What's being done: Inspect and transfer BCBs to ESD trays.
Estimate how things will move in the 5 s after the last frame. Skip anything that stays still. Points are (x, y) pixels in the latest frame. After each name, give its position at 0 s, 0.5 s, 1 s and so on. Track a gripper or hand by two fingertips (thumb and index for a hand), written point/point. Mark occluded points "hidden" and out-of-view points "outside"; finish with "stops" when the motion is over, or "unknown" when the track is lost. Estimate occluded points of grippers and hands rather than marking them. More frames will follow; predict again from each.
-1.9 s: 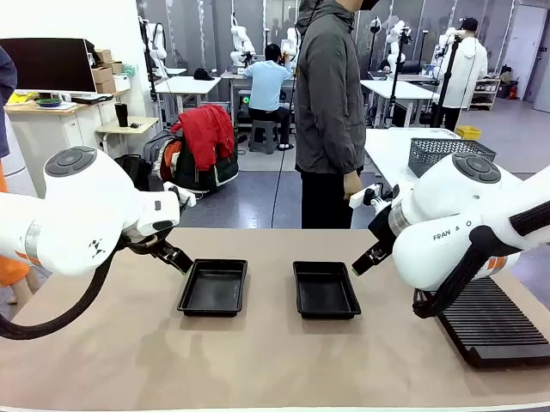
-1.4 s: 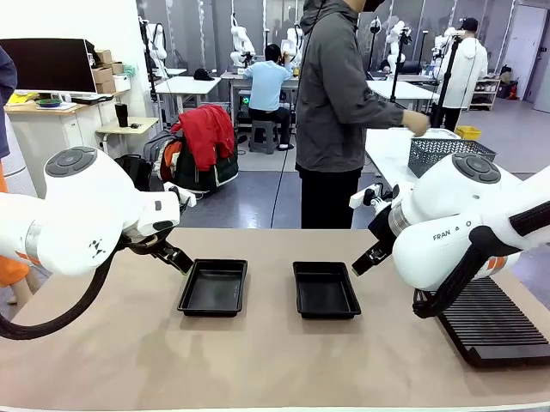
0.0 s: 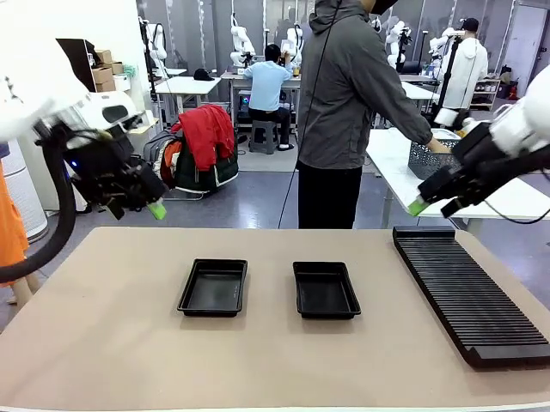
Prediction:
green circuit board: hidden (455, 123) (432, 92) (427, 96) (434, 105) stops
hand on the left: (449, 155)/(456, 158) (462, 119)/(471, 118) (440, 88)/(445, 91) (436, 85)/(441, 88) (407, 112)/(408, 118) (408, 112)/(409, 118) (422, 103)/(425, 108) (429, 104)/(431, 108) (430, 104)/(432, 109) stops
hand on the right: outside outside (429, 79)/(437, 75) (430, 87)/(440, 83) (423, 106)/(444, 95) (423, 108)/(443, 95) (425, 105)/(438, 100) (421, 103)/(429, 101) (419, 102)/(426, 102) (417, 102)/(424, 102) (415, 102)/(422, 103)
robot's left gripper: (161, 217)/(123, 217) (141, 194)/(103, 206) (128, 175)/(90, 192) (115, 157)/(76, 177) (109, 143)/(68, 164) (108, 143)/(67, 164) (108, 142)/(68, 163) (109, 120)/(65, 137) (107, 113)/(62, 126) (103, 105)/(58, 117) (103, 104)/(58, 115)
robot's right gripper: (443, 214)/(413, 211) (504, 207)/(472, 194) (540, 197)/(507, 178) outside/(545, 164) outside outside stops

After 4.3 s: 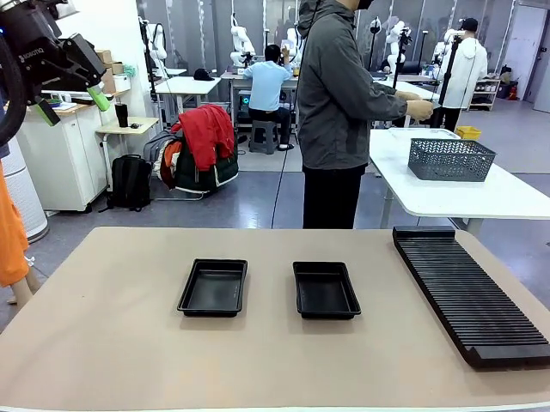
green circuit board: (430, 106) (431, 107) (430, 106) (431, 103) (431, 101) (423, 100) (415, 126) (406, 159) (419, 198) (448, 238) (450, 255)
hand on the left: (431, 105)/(432, 110) (431, 105)/(433, 112) (432, 105)/(434, 112) (433, 104)/(433, 110) (432, 102)/(432, 109) (426, 94)/(430, 106) (396, 122)/(398, 134) (358, 160)/(358, 171) (321, 194)/(319, 202) (300, 211)/(297, 216) (299, 210)/(295, 215)
hand on the right: (418, 102)/(425, 102) (416, 102)/(422, 103) (415, 102)/(421, 103) outside outside outside outside outside (423, 185)/(428, 191) (448, 221)/(454, 228) (450, 240)/(456, 249)
robot's left gripper: (105, 110)/(60, 123) (103, 105)/(58, 115) (103, 104)/(58, 115) (103, 104)/(58, 115) (103, 104)/(58, 115) (102, 106)/(58, 122) (98, 104)/(55, 123) stops

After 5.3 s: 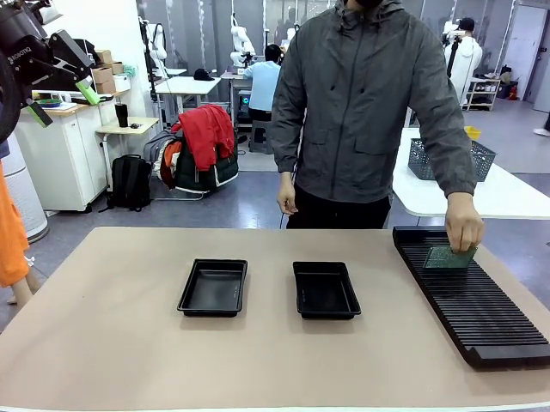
hand on the left: (295, 209)/(290, 215) (289, 212)/(285, 217) (311, 205)/(308, 212) (333, 198)/(331, 206) (370, 173)/(369, 181) (439, 116)/(442, 121) (451, 144)/(457, 147) (449, 154)/(457, 155) (453, 154)/(461, 153) (463, 136)/(471, 132) (452, 98)/(458, 102)
hand on the right: (450, 243)/(456, 252) (457, 194)/(468, 204) (421, 185)/(427, 195) (385, 177)/(386, 186) outside outside outside outside outside outside (427, 87)/(436, 82)
robot's right gripper: outside outside outside outside outside/(532, 159) (507, 175)/(501, 194) (477, 198)/(484, 220) (461, 217)/(472, 238) (452, 232)/(464, 254) (447, 243)/(459, 266) (448, 245)/(460, 267)

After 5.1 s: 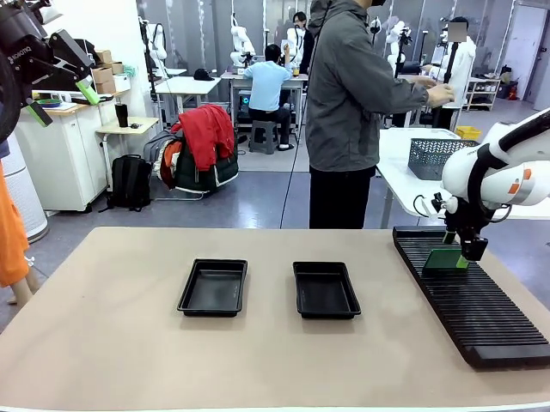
green circuit board: (450, 259) (450, 259) (450, 259) (450, 259) (450, 259) (450, 258) (461, 239) (480, 209) (499, 179) (511, 160) (513, 156)
hand on the left: (449, 91)/(454, 97) (443, 93)/(448, 99) (437, 97)/(440, 104) (428, 108)/(428, 114) (431, 105)/(433, 111) (436, 104)/(438, 110) (439, 103)/(440, 109) (439, 103)/(441, 108) (440, 102)/(441, 107) (436, 106)/(438, 113) (431, 113)/(437, 121)
hand on the right: (427, 87)/(436, 82) (426, 91)/(434, 88) (429, 99)/(448, 94) (431, 105)/(451, 99) (432, 100)/(450, 95) (430, 99)/(442, 96) (428, 99)/(437, 98) (426, 98)/(434, 97) (424, 98)/(431, 97) outside outside
robot's right gripper: (448, 245)/(460, 267) (447, 245)/(459, 267) (446, 247)/(458, 267) (449, 252)/(456, 265) (452, 257)/(455, 262) (453, 259)/(453, 260) (454, 256)/(454, 257) (472, 223)/(472, 224) (505, 177)/(506, 178) (518, 157)/(519, 157) (518, 157)/(518, 157)

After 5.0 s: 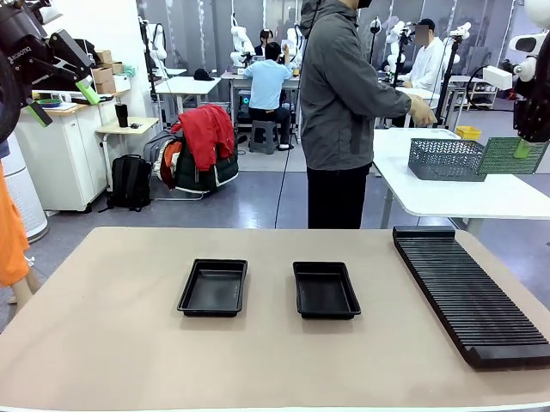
green circuit board: (513, 156) (513, 156) (496, 153) (467, 154) (409, 174) (351, 201) (300, 223) (248, 237) (222, 261) (215, 272) (211, 280)
hand on the left: (431, 113)/(437, 121) (434, 108)/(435, 115) (434, 108)/(434, 115) (433, 109)/(433, 115) (434, 107)/(434, 113) (430, 103)/(432, 110) outside (421, 134)/(419, 138) (370, 177)/(366, 184) (366, 168)/(361, 175) (376, 142)/(372, 148)
robot's right gripper: (518, 157)/(518, 157) (518, 157)/(518, 157) (513, 156)/(514, 157) (469, 154)/(468, 154) (412, 176)/(411, 175) (351, 205)/(350, 205) (290, 227)/(289, 226) (243, 239)/(242, 238) (221, 260)/(221, 260) (213, 276)/(212, 276) (209, 282)/(209, 281)

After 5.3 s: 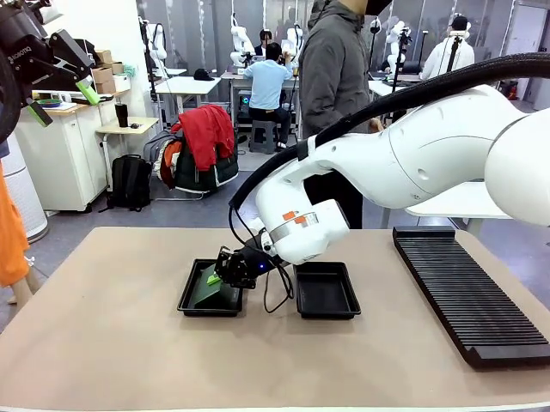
green circuit board: (209, 285) (209, 285) (210, 286) (212, 287) (217, 293) stops
hand on the left: (382, 127)/(379, 132) outside outside outside (441, 75)/(446, 78) outside outside outside outside outside outside
robot's left gripper: (96, 104)/(53, 123) (96, 104)/(53, 123) (96, 104)/(53, 123) (96, 104)/(53, 123) (96, 104)/(53, 123) (96, 104)/(53, 123) (96, 104)/(53, 123) (96, 104)/(53, 123) (96, 104)/(53, 123) (96, 104)/(53, 123) (110, 128)/(67, 146)
robot's right gripper: (209, 283)/(208, 283) (209, 283)/(209, 282) (213, 287)/(205, 278) (227, 285)/(202, 270) (255, 268)/(219, 258) (258, 254)/(219, 249) (258, 254)/(219, 248) (258, 254)/(219, 248) (258, 254)/(219, 248) (258, 254)/(219, 248) (259, 248)/(220, 241)

